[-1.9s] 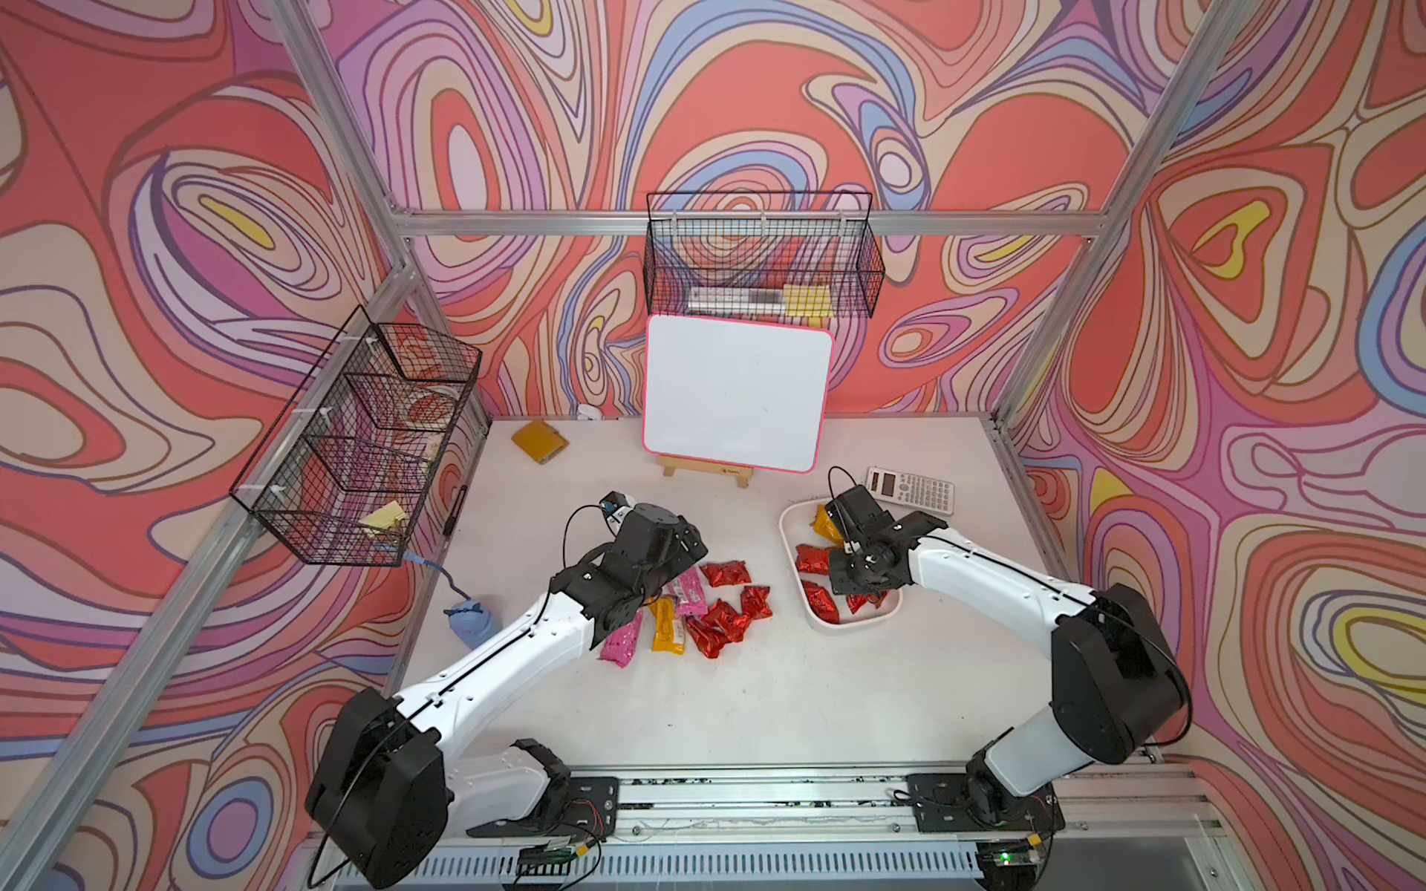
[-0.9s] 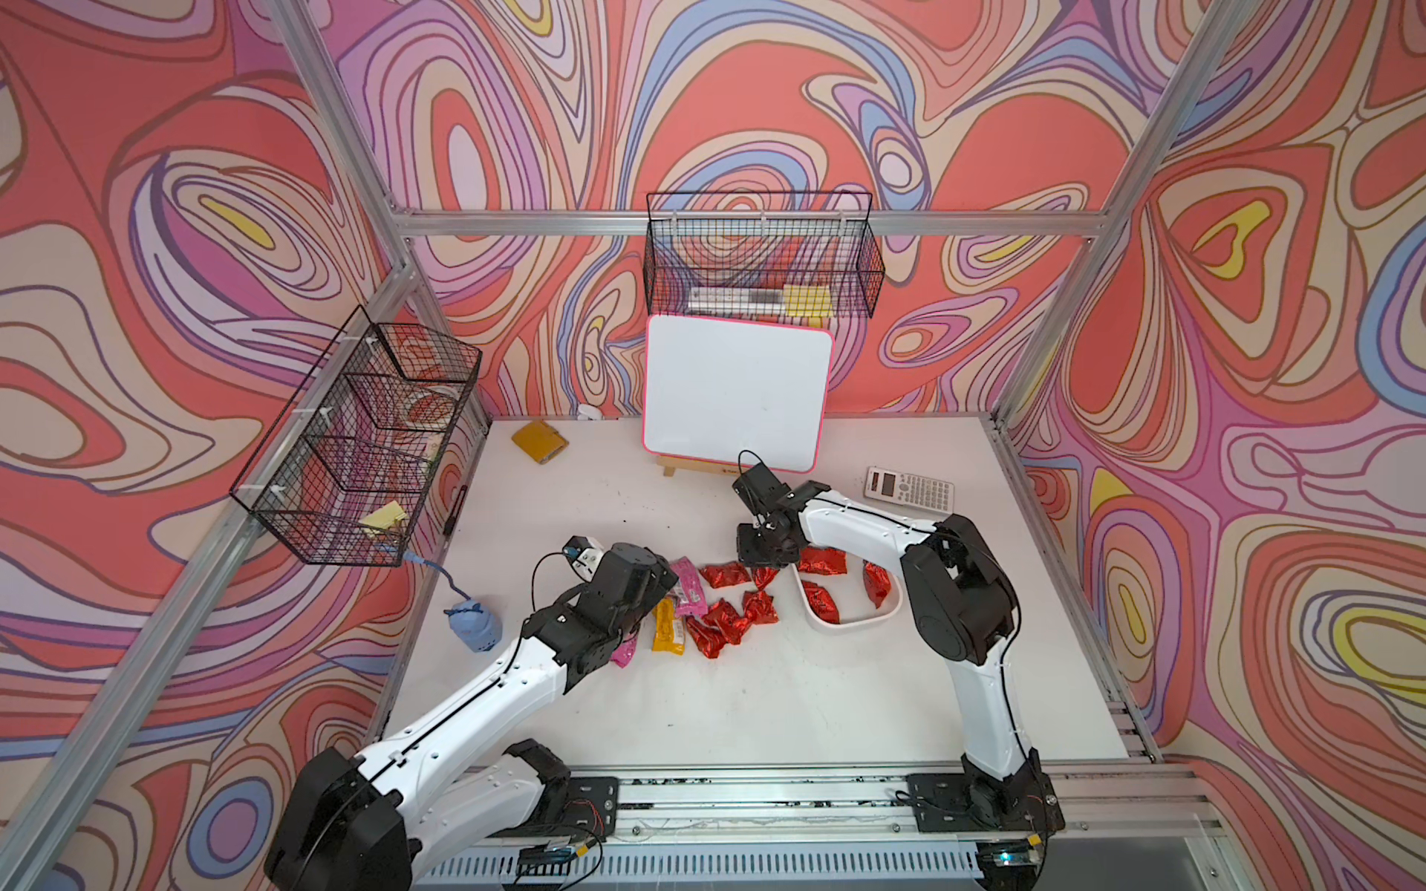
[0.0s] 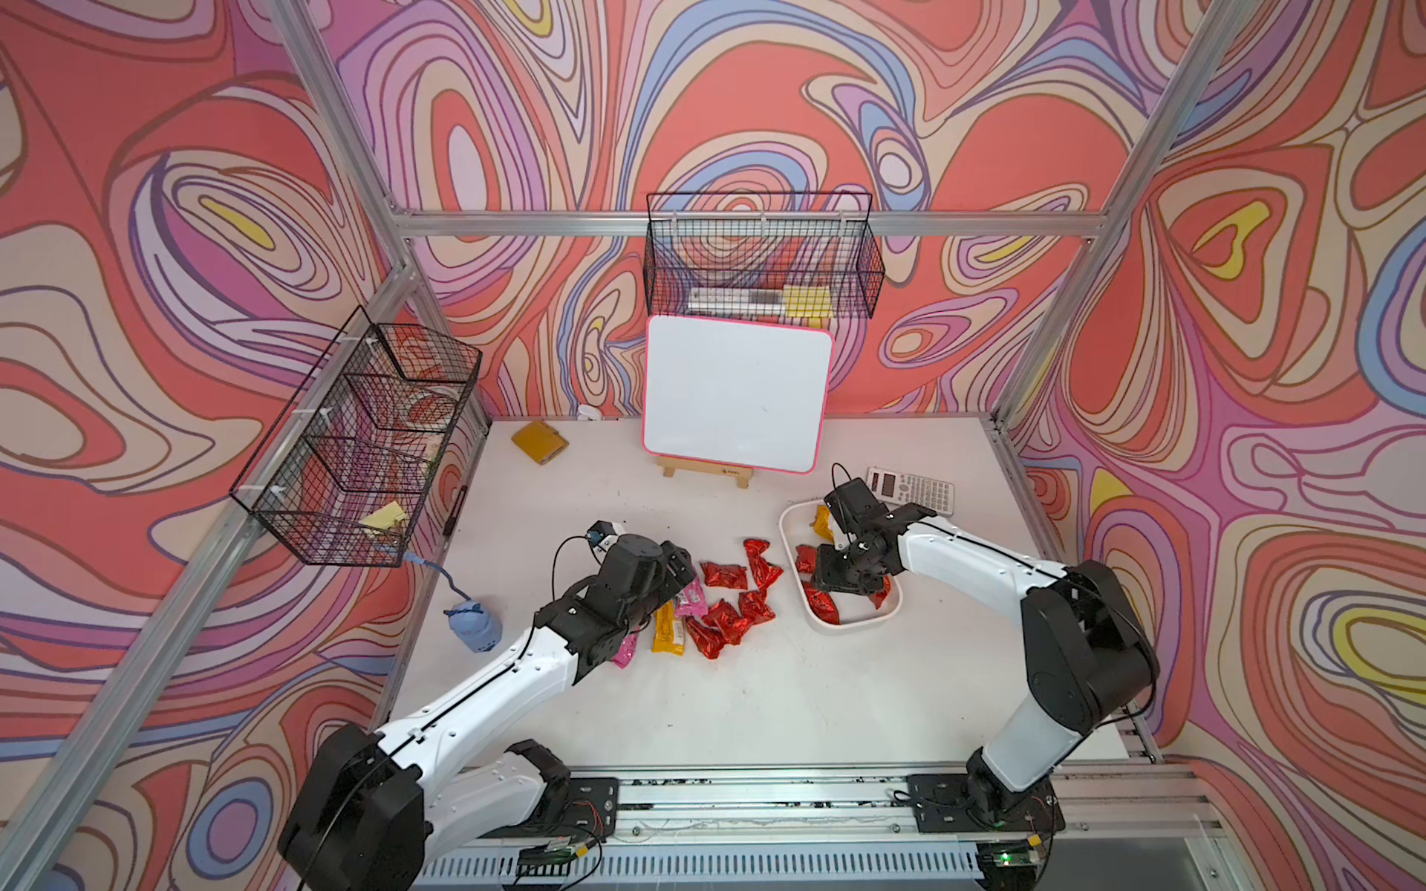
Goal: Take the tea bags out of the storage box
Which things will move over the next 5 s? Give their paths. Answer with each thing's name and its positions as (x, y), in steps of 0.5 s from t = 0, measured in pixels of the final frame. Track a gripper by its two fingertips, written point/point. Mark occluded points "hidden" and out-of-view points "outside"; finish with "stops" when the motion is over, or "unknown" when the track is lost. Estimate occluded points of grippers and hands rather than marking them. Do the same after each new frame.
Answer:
white storage box: (840, 564) (840, 564) (840, 564) (840, 564) (840, 564) (840, 564) (840, 564) (841, 564) (846, 564) (858, 569) (867, 574)
red tea bag: (820, 601) (820, 598) (824, 590) (788, 629) (760, 664) stops
yellow tea bag: (838, 528) (838, 528) (838, 528) (838, 528) (838, 528) (838, 528) (838, 528) (839, 528) (844, 528) (864, 532) (876, 536)
robot's left gripper: (650, 585)/(686, 554) (664, 588)/(699, 561) (669, 588)/(701, 560) (656, 594)/(686, 563) (654, 594)/(684, 564) (699, 582)/(732, 560) (781, 583)/(815, 569) (787, 597)/(815, 586) (800, 595)/(815, 589) (812, 590)/(818, 589) (816, 592)/(831, 589)
robot's right gripper: (815, 584)/(837, 586) (813, 595)/(828, 596) (826, 582)/(829, 583) (776, 613)/(779, 612) (754, 658)/(761, 656) (768, 598)/(786, 596) (857, 560)/(877, 563) (863, 564)/(884, 563) (872, 578)/(887, 576) (881, 580)/(881, 580) (896, 573)/(896, 573)

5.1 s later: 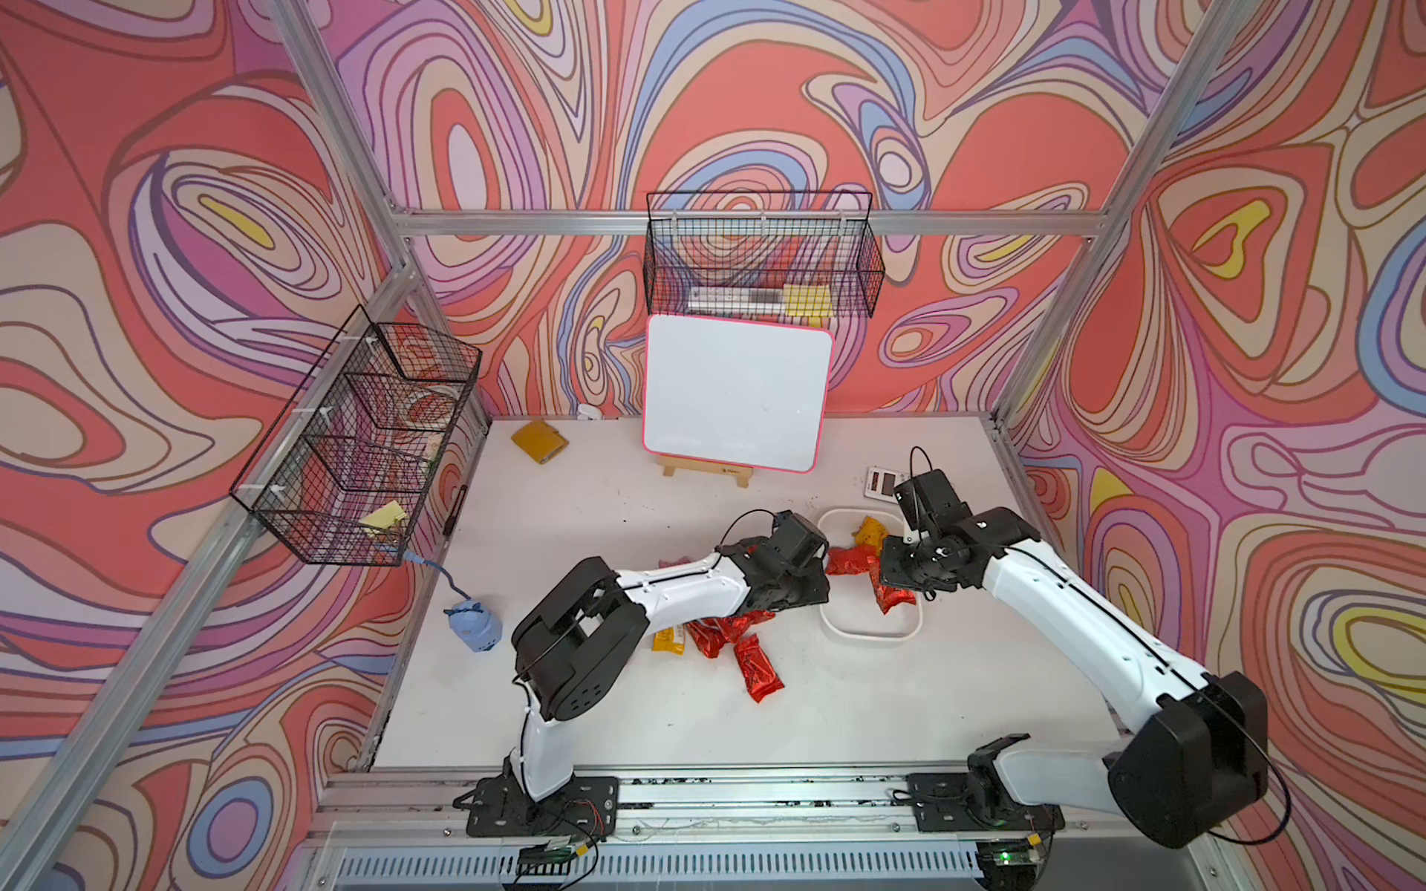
red tea bag: (891, 588) (813, 618) (789, 641) stops
red tea bag: (849, 561) hidden (849, 561) hidden (849, 561) (849, 561) (842, 550) (849, 550) (856, 550) (823, 552) (782, 575)
robot's left gripper: (807, 591)/(829, 587) (718, 575)/(743, 561) (689, 581)/(715, 564) (711, 580)/(738, 565) (788, 586)/(818, 578) (809, 602)/(833, 596) (819, 603)/(827, 600) (828, 610)/(835, 606) (793, 573)/(817, 563) (705, 580)/(727, 565) (696, 582)/(718, 566)
robot's right gripper: (894, 574)/(894, 574) (814, 605)/(814, 605) (788, 632)/(793, 633) (795, 594)/(816, 598) (852, 563)/(873, 582) (849, 560)/(868, 579) (849, 555)/(854, 561) (856, 557)/(856, 557) (871, 560)/(871, 560) (822, 557)/(822, 557) (796, 573)/(800, 574)

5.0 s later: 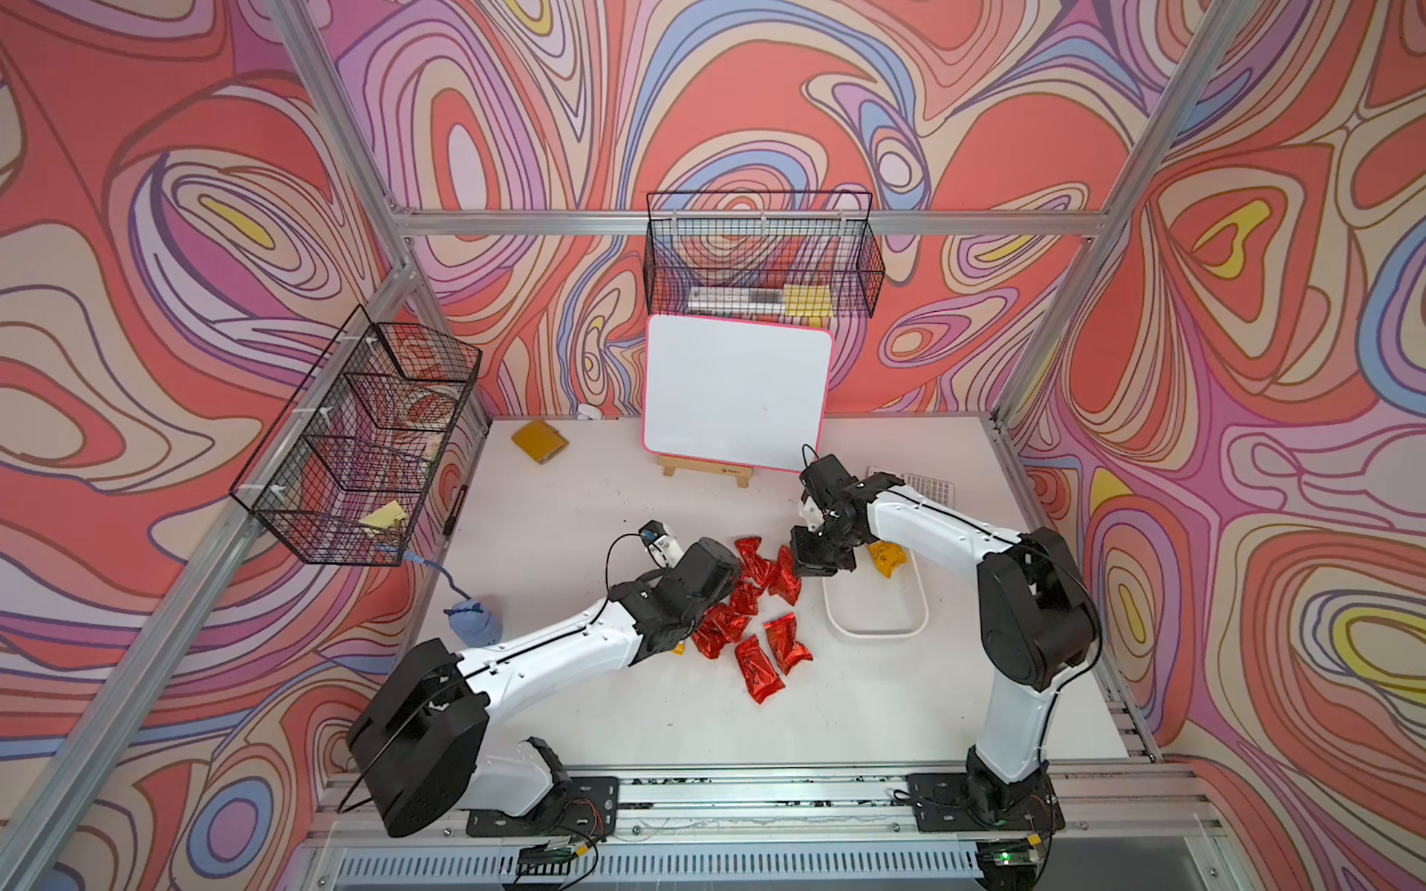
yellow tea bag: (885, 552) (885, 552) (885, 552) (880, 541) (876, 537) (878, 518) (826, 594) (816, 631) stops
robot's left gripper: (696, 582)/(718, 566) (732, 582)/(756, 569) (812, 580)/(838, 571) (824, 598)/(839, 594) (829, 597)/(840, 594) (812, 573)/(834, 567) (717, 565)/(740, 552) (677, 572)/(700, 556) (576, 536)/(619, 513) (534, 552)/(586, 544) (540, 544)/(591, 539)
robot's right gripper: (796, 573)/(800, 574) (824, 532)/(847, 533) (872, 549)/(896, 548) (866, 540)/(892, 537) (871, 538)/(873, 537) (884, 526)/(885, 526) (830, 598)/(830, 598) (812, 609)/(830, 610) (900, 534)/(930, 544) (933, 541)/(971, 552) (914, 517)/(955, 524)

